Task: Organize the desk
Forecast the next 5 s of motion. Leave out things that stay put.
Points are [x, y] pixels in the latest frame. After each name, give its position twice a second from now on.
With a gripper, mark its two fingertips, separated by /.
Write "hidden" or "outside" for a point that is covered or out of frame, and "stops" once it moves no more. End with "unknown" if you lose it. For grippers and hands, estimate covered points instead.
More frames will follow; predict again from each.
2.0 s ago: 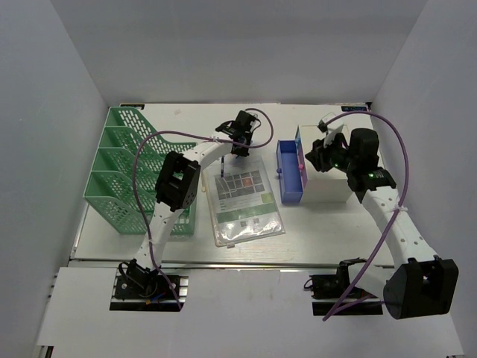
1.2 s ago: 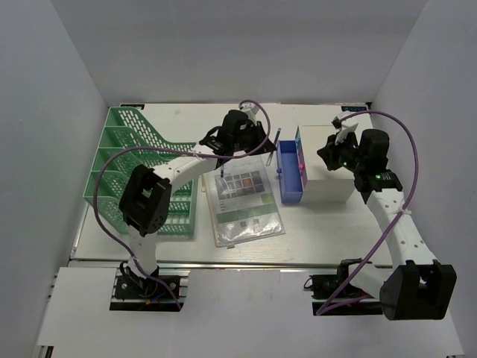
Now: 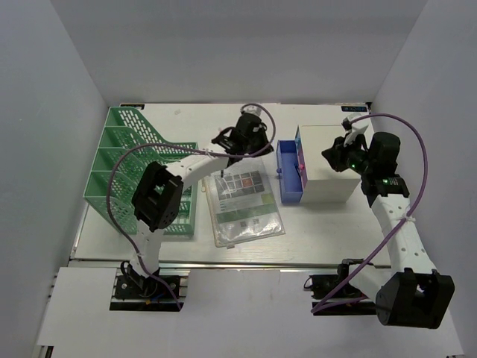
blue pen: [222, 164] [222, 164] [221, 164] [246, 150] [277, 161] [290, 175] stops
red pen: [226, 140] hidden hidden [226, 140] hidden [226, 140] [226, 140] [226, 140] [226, 141] [230, 137] [253, 139]
robot's left gripper: [271, 149]/[271, 149] [218, 151]/[228, 151] [220, 158]/[220, 158] [244, 144]/[245, 144] [283, 156]/[284, 156] [290, 156]/[295, 152] [273, 148]/[273, 148] [228, 133]/[240, 130] [221, 146]/[230, 145] [224, 145]/[225, 145] [251, 133]/[252, 133]

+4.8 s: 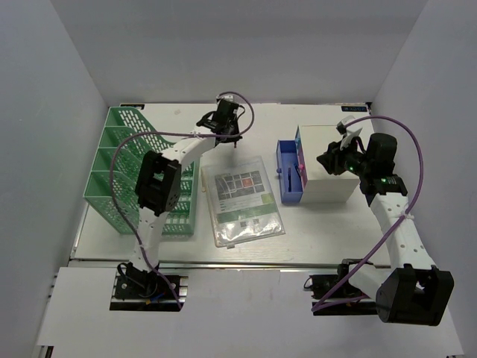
red pen: [234, 133] [276, 147] [286, 172] [286, 174] [286, 175] [289, 175] hidden hidden hidden hidden hidden
blue drawer: [291, 172] [291, 172] [291, 172] [291, 172] [291, 172] [295, 172] [302, 172] stops
robot's left gripper: [235, 138]/[236, 137] [274, 153]/[275, 152] [286, 162]/[293, 158] [273, 159]/[273, 159] [267, 169]/[271, 168] [277, 169]/[281, 168] [289, 168]/[293, 167] [280, 171]/[289, 168] [254, 146]/[268, 143] [211, 198]/[229, 194] [202, 208]/[220, 204]
robot's right gripper: [318, 157]/[324, 153] [318, 158]/[325, 155] [321, 156]/[328, 153] [349, 149]/[349, 149] [368, 151]/[368, 151] [359, 154]/[360, 154] [350, 156]/[352, 155] [355, 155]/[367, 153] [347, 145]/[368, 137] [284, 185]/[291, 173] [267, 192]/[278, 181]

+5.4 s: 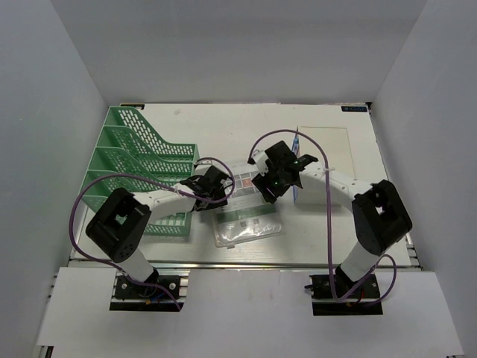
clear document pouch: [242, 201] [251, 201] [252, 197] [242, 188] [233, 181] [229, 176] [230, 171] [233, 169] [233, 164] [230, 152] [237, 111]
robot's left gripper: [207, 206]/[222, 202] [225, 204]/[227, 203] [225, 203]/[225, 203] [223, 172]/[223, 172] [220, 163]/[220, 163] [219, 154]/[219, 154] [222, 154]/[222, 154] [224, 152]/[224, 152] [224, 151]/[224, 151] [211, 130]/[228, 125] [205, 149]/[221, 148]
robot's right gripper: [266, 200]/[275, 190] [268, 210]/[274, 203] [265, 215]/[273, 203] [256, 167]/[271, 150] [256, 168]/[269, 157] [250, 170]/[262, 154] [233, 185]/[246, 166] [229, 186]/[240, 172] [238, 181]/[238, 181] [253, 170]/[253, 170] [273, 128]/[273, 128]

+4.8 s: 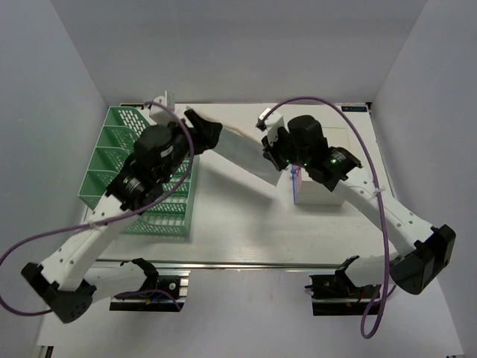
clear document pouch: [227, 143] [236, 95] [220, 116] [215, 131] [215, 134] [225, 144] [235, 155] [239, 161] [238, 136] [212, 133] [176, 150]
robot's left gripper: [203, 129]/[220, 124] [213, 160]/[230, 164] [218, 138]/[234, 152] [189, 136]/[202, 163] [207, 152]/[207, 152] [207, 140]/[207, 140] [228, 165]/[228, 165] [229, 169]/[229, 169] [157, 145]/[182, 159] [145, 155]/[170, 169] [160, 169]/[178, 195]
robot's right gripper: [264, 154]/[264, 154] [284, 106]/[284, 106] [286, 122]/[286, 122] [277, 138]/[277, 138] [274, 139]/[274, 139] [273, 151]/[281, 122] [265, 156]/[263, 129] [262, 154]/[262, 154] [272, 134]/[272, 134] [240, 120]/[240, 120] [188, 145]/[188, 145]

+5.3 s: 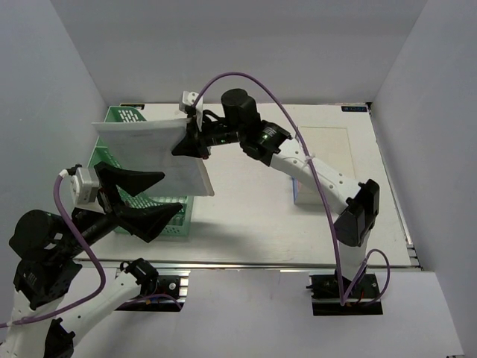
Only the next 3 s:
clear document pouch: [158, 157] [148, 157] [137, 153] [133, 160] [138, 166] [142, 168] [142, 168]
robot's left gripper: [166, 172]/[182, 200] [170, 175]/[185, 203] [174, 175]/[188, 201] [178, 173]/[192, 199] [181, 175]/[195, 200] [186, 174]/[199, 199] [214, 172]/[229, 188]
robot's right gripper: [172, 151]/[172, 151] [161, 150]/[161, 150] [152, 148]/[152, 148] [145, 150]/[145, 150] [148, 168]/[148, 150] [191, 148]/[199, 123] [271, 150]/[292, 129]

